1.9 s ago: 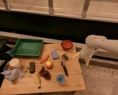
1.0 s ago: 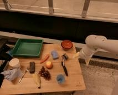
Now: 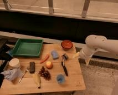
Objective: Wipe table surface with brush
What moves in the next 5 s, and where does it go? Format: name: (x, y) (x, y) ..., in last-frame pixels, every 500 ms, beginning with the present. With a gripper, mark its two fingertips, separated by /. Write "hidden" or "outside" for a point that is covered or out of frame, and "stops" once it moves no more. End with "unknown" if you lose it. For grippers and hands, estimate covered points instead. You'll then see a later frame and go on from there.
black-handled dish brush: (65, 64) (65, 64) (65, 64) (65, 64) (65, 64) (65, 64) (65, 64) (64, 64) (66, 64) (69, 63) (69, 59)
robot's right gripper: (75, 58)/(88, 64) (71, 59)/(84, 63) (63, 59)/(75, 62) (60, 59)/(72, 62) (60, 60)/(72, 63) (60, 62)/(71, 64) (60, 65)/(68, 66) (62, 65)/(64, 65) (65, 66)/(65, 66) (70, 64)/(71, 64) (65, 60)/(66, 60)

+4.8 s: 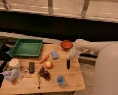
black-handled dish brush: (69, 59) (69, 60) (69, 60) (69, 60) (63, 60) (62, 68) (65, 62) (66, 60) (65, 64) (65, 63) (67, 60)
robot's right gripper: (69, 60)/(70, 61) (62, 64)/(63, 64) (66, 67)/(67, 67) (69, 61)/(69, 62) (62, 61)/(63, 61) (62, 68)/(62, 68) (66, 64)/(67, 65) (64, 59)/(65, 59) (62, 64)/(62, 65) (66, 66)/(67, 66) (65, 60)/(66, 61)

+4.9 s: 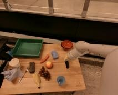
black-handled dish brush: (67, 59) (66, 61) (66, 63) (65, 62) (64, 60) (64, 65) (65, 64) (66, 58) (64, 60) (66, 60) (67, 61)
robot's right gripper: (67, 61)/(67, 62) (60, 62)/(61, 62) (63, 67)/(64, 67) (67, 61)/(68, 61) (64, 59)/(64, 60) (62, 66)/(63, 66) (65, 64)/(66, 64) (66, 58)/(66, 59) (62, 62)/(63, 62) (62, 66)/(63, 67) (67, 61)/(68, 62)

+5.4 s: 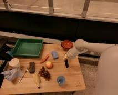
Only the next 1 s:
black-handled dish brush: (66, 59) (63, 64) (68, 63)
robot's right gripper: (66, 60)/(66, 60) (63, 64)/(63, 64) (68, 63)/(68, 64)

